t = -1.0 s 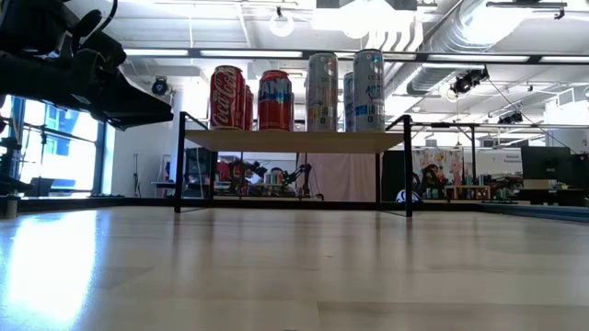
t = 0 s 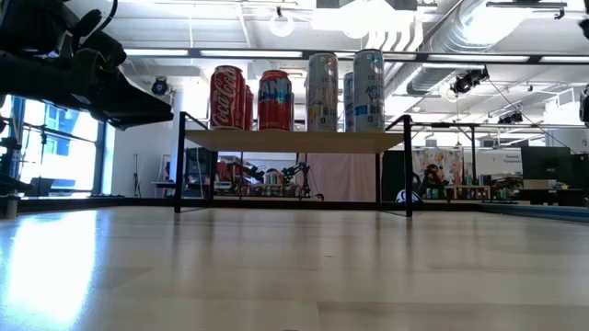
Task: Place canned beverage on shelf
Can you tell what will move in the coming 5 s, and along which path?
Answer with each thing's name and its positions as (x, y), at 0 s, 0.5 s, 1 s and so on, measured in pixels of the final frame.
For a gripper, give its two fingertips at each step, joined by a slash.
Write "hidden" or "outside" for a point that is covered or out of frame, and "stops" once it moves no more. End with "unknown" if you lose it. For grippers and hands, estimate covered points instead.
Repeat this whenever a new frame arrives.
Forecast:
robot's left gripper: (173, 118)/(171, 111) (173, 118)/(171, 111) (173, 118)/(171, 111) (173, 118)/(171, 111) (173, 118)/(171, 111) (173, 112)/(171, 104) (173, 106)/(174, 99) stops
robot's right gripper: outside outside outside (556, 2)/(489, 55) (449, 81)/(445, 110) (443, 91)/(447, 116) stops

